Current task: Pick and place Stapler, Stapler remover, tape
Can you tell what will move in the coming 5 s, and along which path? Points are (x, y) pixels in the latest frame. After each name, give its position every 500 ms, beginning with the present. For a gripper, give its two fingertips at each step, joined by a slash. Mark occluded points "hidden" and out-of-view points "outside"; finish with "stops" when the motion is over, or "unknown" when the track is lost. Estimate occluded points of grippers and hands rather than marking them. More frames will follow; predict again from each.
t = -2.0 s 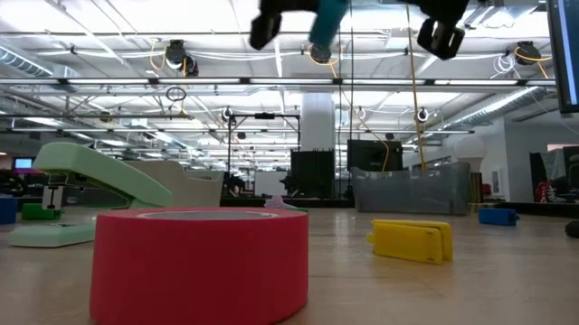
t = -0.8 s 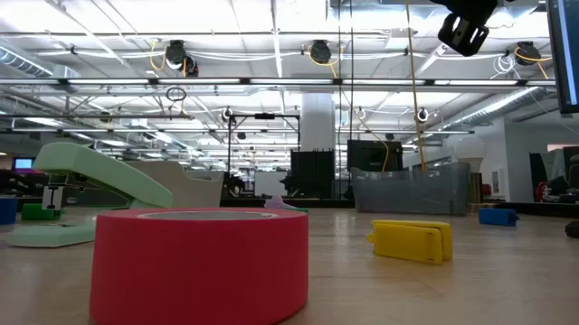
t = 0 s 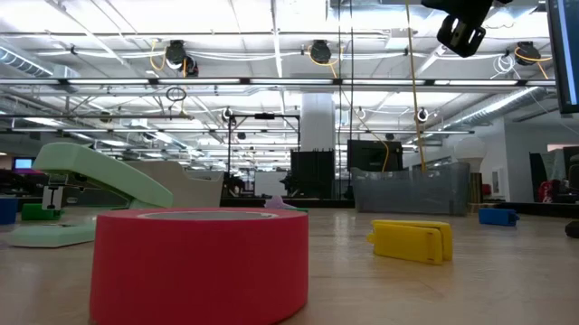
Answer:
robot's left gripper: outside outside outside outside outside outside (208, 26)/outside (245, 89)/(269, 48) (212, 168)/(240, 141) (204, 185)/(230, 164) (178, 187)/(201, 164)
robot's right gripper: outside/(424, 14) outside/(424, 14) outside/(422, 16) outside/(422, 16) outside/(422, 16) (428, 1)/(423, 18) (430, 4)/(424, 20) (434, 13)/(428, 28) (438, 21)/(432, 36) (439, 22)/(433, 37) (440, 26)/(434, 40)

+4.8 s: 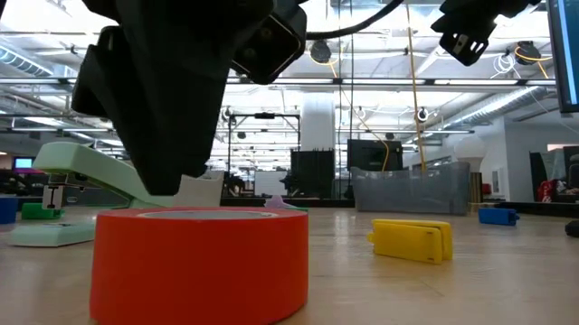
red tape roll: (199, 266) (199, 266) (197, 233) (184, 88) hidden hidden hidden hidden hidden hidden hidden
robot's left gripper: (178, 187)/(202, 166) (180, 210)/(204, 191) (170, 279)/(191, 271) (205, 121)/(214, 110) outside outside outside outside outside outside outside

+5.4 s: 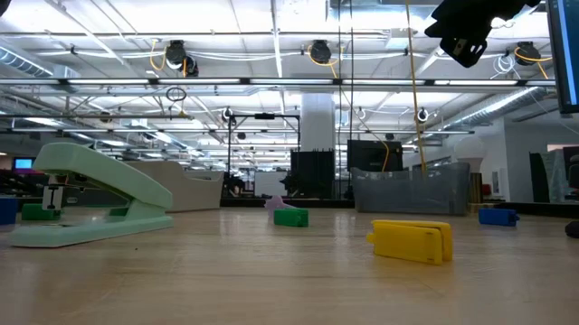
blue tape roll: (2, 211) (2, 211) (2, 211) (2, 211) (2, 211) (2, 211) (2, 211) (2, 208) (5, 192) (35, 107) hidden
robot's left gripper: outside outside outside outside outside outside outside outside outside (28, 127)/(31, 126) outside

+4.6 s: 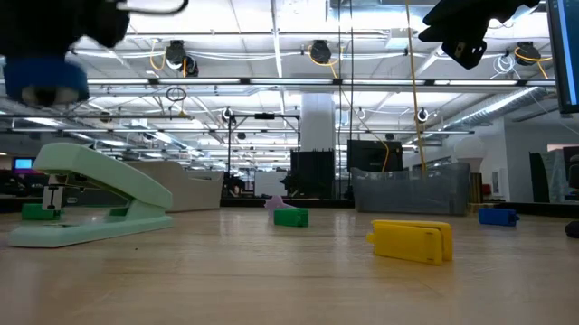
robot's left gripper: (41, 101)/(43, 99) outside outside outside outside outside outside outside outside (135, 40)/(148, 28) (197, 45)/(213, 32)

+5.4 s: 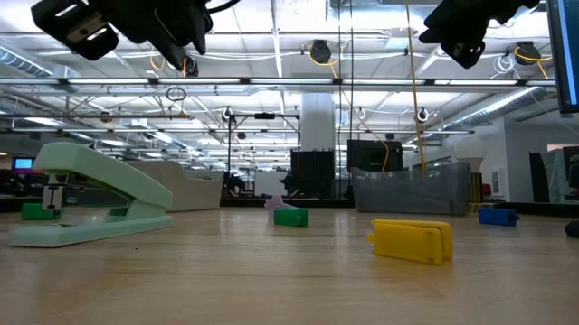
mint green stapler: (91, 197) (91, 197) (91, 197) (91, 197) (90, 198) (85, 201) (87, 200) (87, 200) (92, 200) (112, 195) (173, 140)
robot's left gripper: (184, 68)/(204, 55) (120, 105)/(141, 99) (126, 110)/(144, 102) (95, 126)/(115, 119) (70, 130)/(116, 113) (59, 166)/(119, 150) (45, 170)/(109, 159) (46, 187)/(109, 179) (29, 207)/(77, 203) (55, 208)/(88, 204) (142, 139)/(166, 126)

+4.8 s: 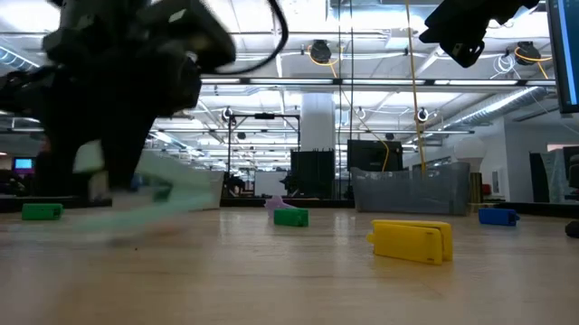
mint green stapler: (138, 187) (225, 69) (231, 68) (237, 68) (243, 68) (255, 71) (265, 75) (265, 78) (265, 82) (265, 86) (266, 90)
robot's left gripper: (93, 192)/(121, 184) (203, 80)/(220, 59) (227, 73)/(241, 49) (214, 81)/(225, 59) (211, 85)/(220, 65) (221, 85)/(230, 65) (243, 90)/(251, 72) (243, 94)/(252, 78) (234, 104)/(242, 90) (237, 105)/(245, 91) (239, 109)/(246, 96)
robot's right gripper: (425, 37)/(422, 49) (419, 15)/(414, 28) (386, 29)/(374, 46) (353, 46)/(337, 59) (316, 23)/(300, 42) (295, 36)/(281, 53) (291, 46)/(279, 62) (289, 60)/(278, 73) (290, 62)/(279, 77) (288, 70)/(274, 87) (287, 73)/(274, 89)

